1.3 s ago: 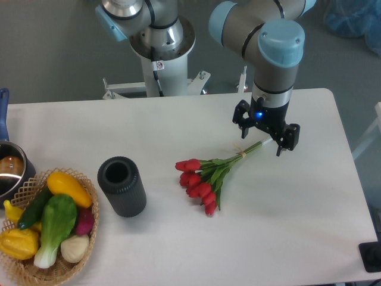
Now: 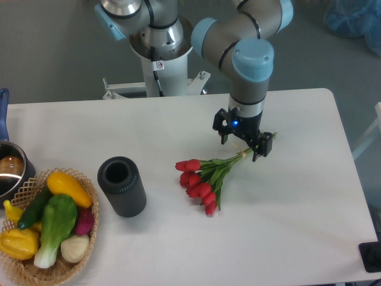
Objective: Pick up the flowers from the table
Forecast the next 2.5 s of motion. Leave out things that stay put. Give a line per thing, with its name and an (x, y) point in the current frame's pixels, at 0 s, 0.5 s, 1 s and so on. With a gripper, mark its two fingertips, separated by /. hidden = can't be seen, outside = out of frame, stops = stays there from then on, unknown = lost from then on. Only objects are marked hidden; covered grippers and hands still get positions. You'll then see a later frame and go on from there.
bunch of red tulips: (213, 173) (213, 173) (213, 173) (217, 172) (226, 170) (236, 167)
robot gripper: (223, 144)/(254, 161) (215, 152)/(244, 170) (209, 158)/(236, 176) (211, 161)/(234, 177) (224, 157)/(241, 169) (236, 154)/(248, 161)

